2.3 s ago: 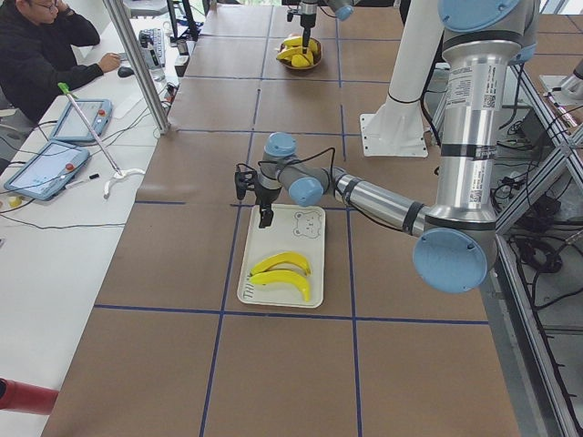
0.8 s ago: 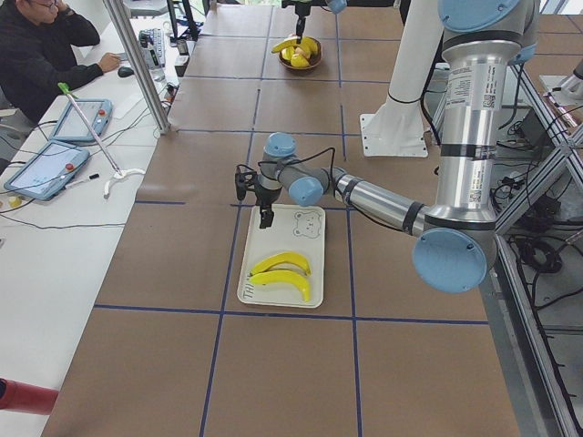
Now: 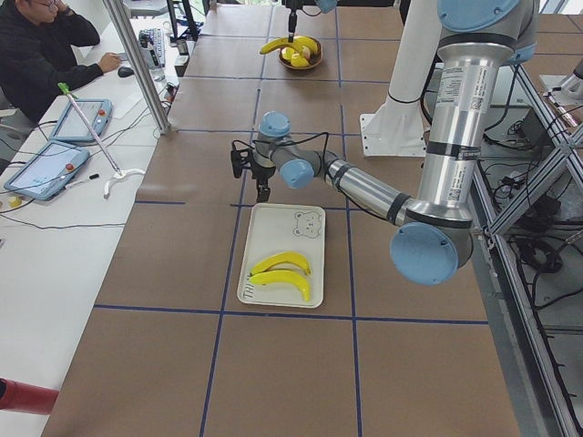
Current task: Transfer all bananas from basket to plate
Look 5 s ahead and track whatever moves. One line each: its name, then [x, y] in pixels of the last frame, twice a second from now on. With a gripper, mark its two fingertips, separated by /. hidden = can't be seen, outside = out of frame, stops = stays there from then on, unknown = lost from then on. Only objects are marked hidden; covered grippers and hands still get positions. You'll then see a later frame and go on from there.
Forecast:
yellow banana: [280, 45] [287, 66] [295, 87] [298, 89] [299, 90] [298, 91] [297, 92] [291, 103] [288, 147] [286, 191] [284, 223]
robot's left gripper: [260, 179]/[255, 157] [279, 120]/[270, 98] [295, 102]/[285, 81] [296, 98]/[287, 78] [298, 99]/[290, 80] [295, 94]/[292, 87] [294, 94]/[291, 88] [286, 111]/[283, 104] [277, 167]/[275, 161] [276, 212]/[274, 206] [275, 231]/[274, 225]
robot's right gripper: [292, 51]/[293, 52] [302, 75]/[302, 75] [310, 85]/[309, 85] [312, 87]/[311, 87] [312, 86]/[311, 86] [312, 86]/[311, 86] [314, 83]/[312, 84] [314, 76]/[312, 79] [310, 72]/[309, 74] stops

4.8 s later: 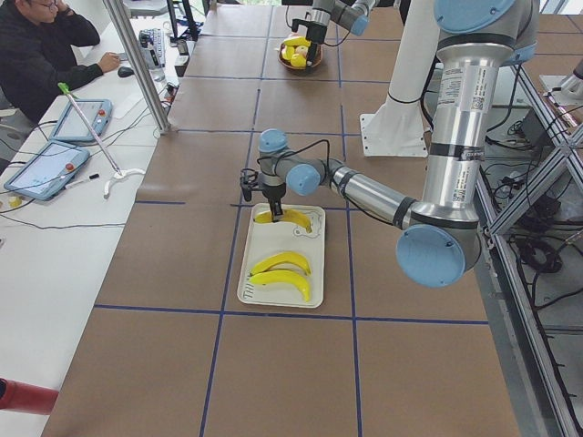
yellow banana: [284, 218] [283, 232] [282, 241] stops
yellow banana: [302, 43] [302, 43] [302, 43] [302, 43] [302, 43] [302, 43] [301, 42] [300, 38] [299, 34] [293, 36] [283, 43]
robot's left gripper: [276, 225]/[274, 218] [274, 238]/[272, 231] [273, 239]/[268, 220] [269, 214]/[266, 194] [267, 201]/[264, 181] [267, 192]/[262, 172] [267, 190]/[262, 170] [267, 189]/[262, 169] [268, 190]/[263, 170] [268, 190]/[263, 170] [271, 184]/[266, 164]
robot's right gripper: [308, 73]/[307, 74] [308, 74]/[307, 75] [306, 73]/[306, 74] [297, 61]/[299, 59] [304, 42]/[305, 36] [310, 40]/[311, 30] [310, 44]/[311, 34] [309, 46]/[311, 36] [306, 41]/[307, 37] [299, 23]/[299, 20] [288, 34]/[287, 33]

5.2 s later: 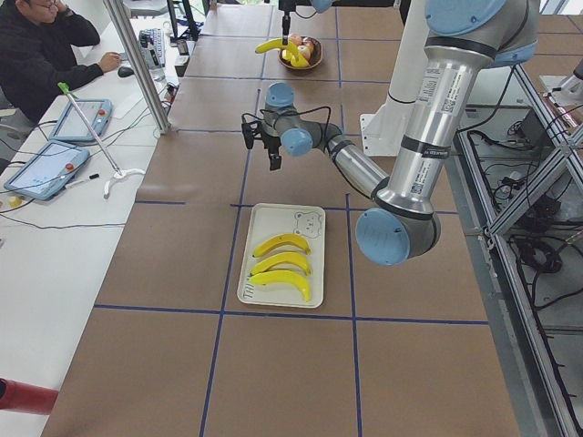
yellow banana: [279, 46] [287, 61] [295, 75] [302, 87] [302, 87] [300, 87] [297, 112] [292, 149] [287, 187] [285, 202] [285, 212]
robot's left gripper: [273, 170]/[267, 150] [282, 130]/[274, 109] [290, 106]/[282, 84] [293, 100]/[285, 78] [296, 99]/[290, 79] [293, 94]/[290, 86] [287, 100]/[284, 91] [272, 143]/[268, 135] [275, 202]/[272, 194] [274, 225]/[271, 217] [275, 224]/[271, 214]
robot's right gripper: [286, 46]/[286, 45] [296, 73]/[296, 74] [310, 86]/[310, 87] [313, 88]/[312, 89] [313, 87]/[312, 89] [312, 87]/[312, 88] [313, 80]/[312, 84] [309, 76]/[308, 80] [305, 78]/[305, 80] stops

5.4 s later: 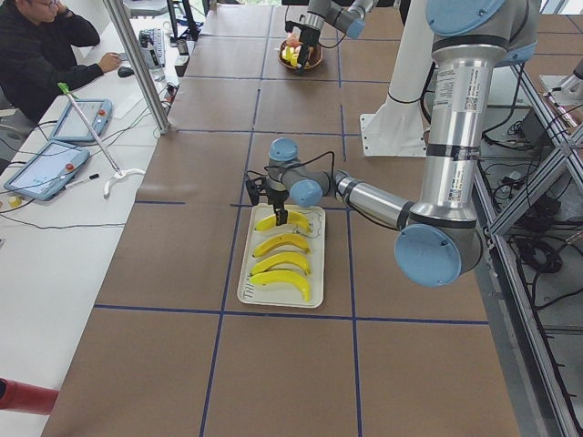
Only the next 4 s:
robot's left gripper: [278, 224]/[271, 205] [269, 217]/[266, 196] [248, 242]/[254, 219] [256, 295]/[262, 264] [270, 315]/[273, 282] [267, 314]/[271, 281] stops
robot's right gripper: [297, 75]/[299, 75] [287, 57]/[288, 51] [281, 19]/[278, 12] [290, 2]/outside outside outside outside stops

